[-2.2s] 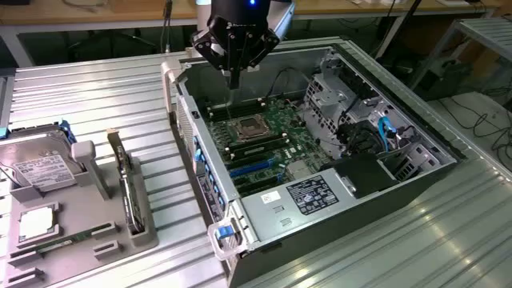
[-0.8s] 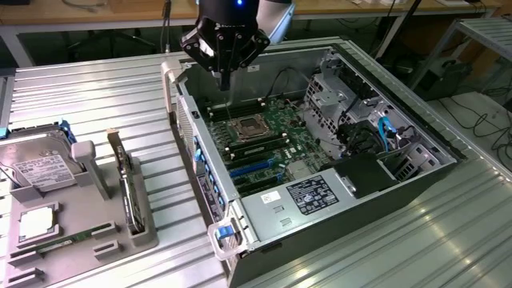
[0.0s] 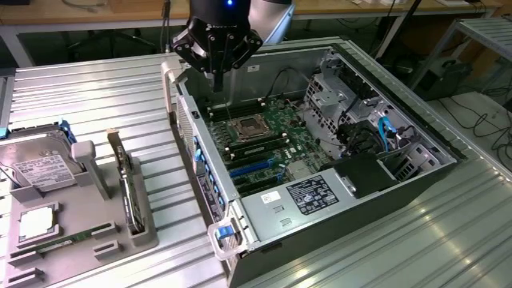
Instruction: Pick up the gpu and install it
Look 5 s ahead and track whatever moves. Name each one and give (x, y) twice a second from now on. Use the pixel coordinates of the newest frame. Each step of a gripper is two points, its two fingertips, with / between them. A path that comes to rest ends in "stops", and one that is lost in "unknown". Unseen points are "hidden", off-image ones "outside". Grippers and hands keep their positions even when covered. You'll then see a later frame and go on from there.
gripper: (216, 89)/(216, 89) (213, 89)/(212, 89) (208, 90)/(208, 90) (204, 91)/(204, 91) (201, 91)/(201, 91) (198, 92)/(197, 92) (195, 93)/(195, 93) (192, 93)/(192, 93) (190, 94)/(190, 94) (188, 95)/(188, 95) (186, 95)/(185, 95)

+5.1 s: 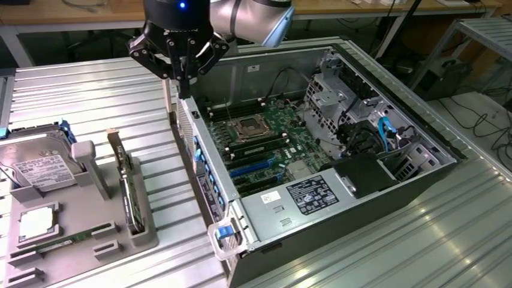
gripper: (185, 96)/(184, 96) (181, 97)/(181, 97) (179, 99)/(178, 99) (176, 101)/(176, 101) (174, 102)/(173, 102) (171, 104)/(171, 104) (168, 107)/(167, 107) (166, 110)/(166, 110) (161, 113)/(161, 113) (157, 116)/(157, 116) (154, 117)/(153, 117)

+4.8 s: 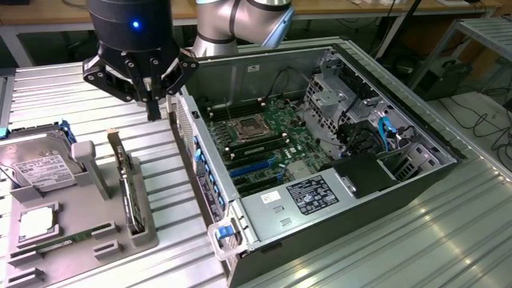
gripper: (155, 117)/(155, 117) (149, 119)/(148, 119) (142, 121)/(142, 121) (136, 123)/(136, 123) (129, 125)/(129, 125) (119, 128)/(118, 128) (111, 130)/(110, 131) (103, 134)/(102, 134) (99, 137)/(98, 137) stops

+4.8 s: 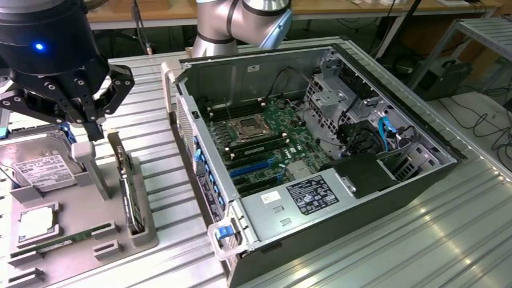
gripper: (98, 137)/(98, 137) (98, 137)/(98, 137) (103, 136)/(93, 138) (115, 132)/(80, 140) (119, 134)/(78, 144) (120, 138)/(80, 147) (121, 141)/(81, 150) (123, 146)/(83, 155) (125, 152)/(86, 161) (125, 154)/(87, 164) (126, 156)/(89, 167)

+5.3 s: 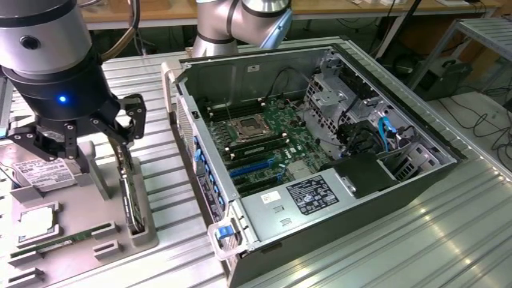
gripper: (127, 158)/(89, 169) (128, 164)/(92, 175) (130, 168)/(94, 179) (131, 173)/(96, 184) (134, 176)/(100, 187) (136, 179)/(102, 190) (137, 182)/(104, 193) (138, 186)/(106, 196) (140, 189)/(109, 199) (141, 192)/(110, 202) (142, 195)/(112, 205)

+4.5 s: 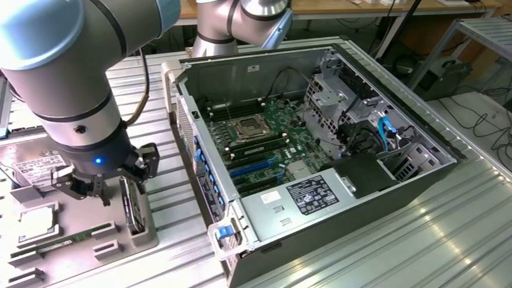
gripper: (141, 192)/(110, 202) (142, 195)/(112, 205) (139, 197)/(117, 205) (139, 197)/(118, 205) (140, 198)/(119, 205) (141, 198)/(119, 205) (141, 198)/(120, 205) (141, 198)/(120, 205) (139, 199)/(126, 203) stops

